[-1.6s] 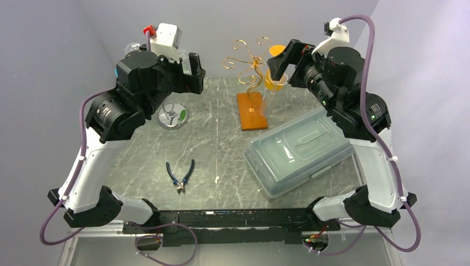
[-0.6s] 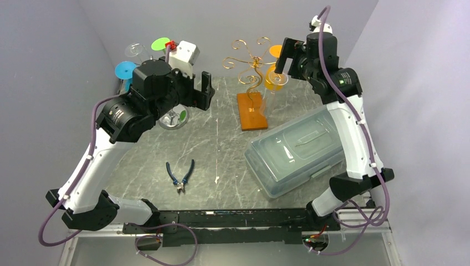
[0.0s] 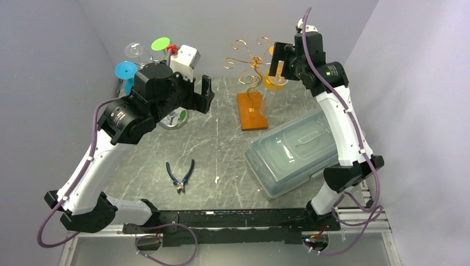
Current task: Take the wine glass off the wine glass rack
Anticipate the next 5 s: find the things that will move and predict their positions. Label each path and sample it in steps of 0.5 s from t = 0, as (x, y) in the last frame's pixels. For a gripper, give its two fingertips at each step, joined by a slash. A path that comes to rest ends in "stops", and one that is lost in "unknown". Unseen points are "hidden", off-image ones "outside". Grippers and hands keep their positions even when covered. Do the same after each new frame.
clear wine glass: (269, 98) (269, 98) (269, 98) (269, 98) (267, 98) (264, 96) (261, 92) (268, 89) (274, 89) (276, 90) (272, 97)
robot's left gripper: (188, 84)/(213, 94) (189, 84)/(214, 93) (188, 84)/(214, 93) (188, 83)/(214, 93) (188, 83)/(214, 92) (187, 82)/(213, 91) (187, 81)/(213, 90) (186, 81)/(213, 90) (187, 81)/(213, 90) (193, 83)/(218, 93) (211, 90)/(232, 103)
robot's right gripper: (272, 69)/(296, 72) (268, 74)/(290, 76) (268, 75)/(286, 76) (270, 74)/(287, 75) (267, 75)/(284, 76) (264, 72)/(283, 73) (262, 66)/(281, 68) (265, 64)/(283, 66) (271, 64)/(289, 67) (277, 66)/(295, 70) (281, 73)/(300, 78)

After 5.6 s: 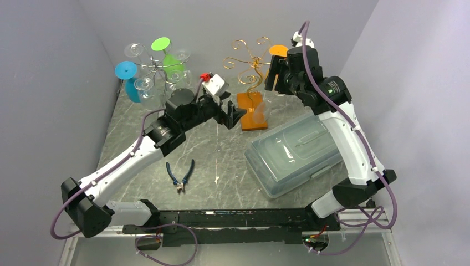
clear wine glass: (264, 106) (256, 114) (252, 115) (250, 114) (248, 112) (229, 105) (211, 101) (202, 103) stops
robot's left gripper: (230, 95)/(246, 110) (245, 92)/(257, 109) (254, 95)/(262, 109) (260, 100)/(263, 105) (262, 99)/(262, 100) (231, 80)/(232, 80) (188, 81)/(188, 80) (175, 85)/(175, 85) (178, 86)/(178, 85) (176, 87)/(176, 86) (180, 95)/(180, 88)
robot's right gripper: (267, 81)/(286, 84) (256, 89)/(274, 91) (253, 89)/(272, 91) (250, 90)/(269, 91) (248, 86)/(273, 89) (259, 90)/(280, 90) (246, 95)/(263, 92) (231, 105)/(240, 100) (220, 106)/(226, 103) (219, 103)/(219, 103) (219, 104)/(219, 103)

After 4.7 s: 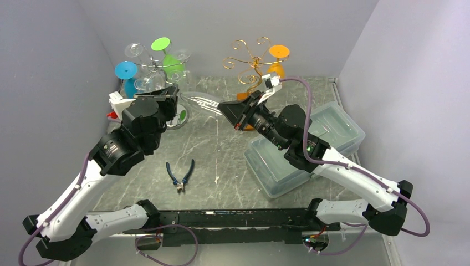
clear wine glass: (201, 102) (202, 100) (207, 97) (212, 119) (222, 144) (225, 154) (227, 156) stops
robot's left gripper: (176, 88)/(176, 85) (180, 98)/(180, 86) (170, 109)/(176, 87) (155, 106)/(177, 96) (157, 107)/(183, 107) (149, 114)/(176, 114) (147, 116)/(174, 115) (147, 116)/(174, 115) (150, 115)/(177, 114) (153, 113)/(180, 112) (159, 108)/(186, 107)
robot's right gripper: (218, 103)/(218, 103) (220, 102)/(220, 102) (225, 101)/(226, 101) (230, 116)/(231, 116) (234, 143)/(235, 143) (234, 151)/(235, 151) (233, 153)/(236, 151) (228, 152)/(236, 147) (226, 148)/(240, 141) (228, 140)/(249, 133) (259, 79)/(285, 79)

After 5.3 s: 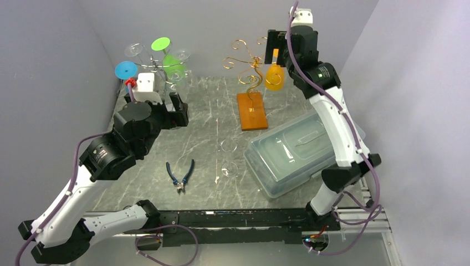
robot's right gripper: (270, 51)/(296, 52) (272, 49)/(296, 47) (268, 48)/(291, 45) (267, 50)/(290, 47) (267, 51)/(289, 49) (270, 50)/(289, 48) (271, 49)/(289, 48) (276, 46)/(295, 45) (277, 47)/(296, 47) (271, 47)/(289, 46) (266, 47)/(284, 45)

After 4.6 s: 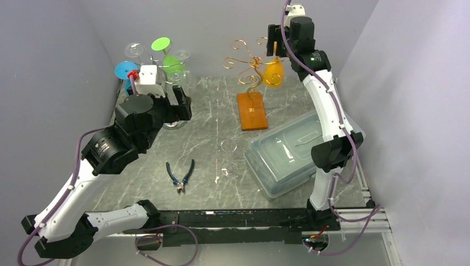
orange wine glass: (274, 65) (272, 67) (283, 64) (293, 62) (285, 70) (277, 78) (256, 74) (238, 70) (231, 70) (228, 71) (224, 76)
robot's left gripper: (162, 98)/(189, 98) (162, 97)/(190, 97) (161, 97)/(189, 97) (162, 97)/(189, 97) (169, 99)/(195, 100) (194, 95)/(216, 98) (203, 84)/(212, 79) (208, 76)/(207, 69) (210, 73)/(207, 67) (208, 70)/(207, 69) (206, 76)/(206, 76)
robot's right gripper: (269, 46)/(288, 44) (265, 48)/(284, 46) (272, 41)/(291, 40) (289, 40)/(309, 41) (310, 38)/(332, 44) (298, 54)/(318, 59) (276, 42)/(288, 49) (259, 40)/(266, 48) (255, 37)/(260, 45) (252, 40)/(257, 47) (249, 49)/(257, 56)

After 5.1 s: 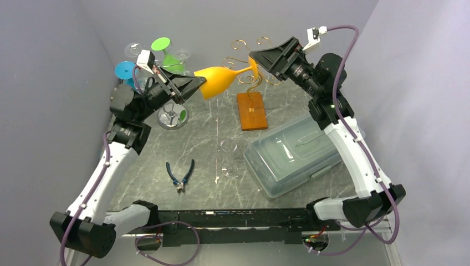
orange wine glass: (223, 79) (186, 101) (179, 141) (190, 149) (200, 148) (205, 149) stops
robot's left gripper: (205, 78)/(205, 78) (173, 104)/(173, 104) (175, 138)/(175, 138) (195, 144)/(195, 144) (207, 143)/(207, 143) (210, 143)/(211, 143) (208, 138)/(217, 140) (203, 118)/(215, 120) (169, 79)/(195, 79) (165, 76)/(190, 77) (167, 76)/(187, 76)
robot's right gripper: (251, 52)/(260, 60) (255, 67)/(272, 73) (248, 74)/(268, 78) (251, 73)/(272, 77) (256, 73)/(278, 77) stops

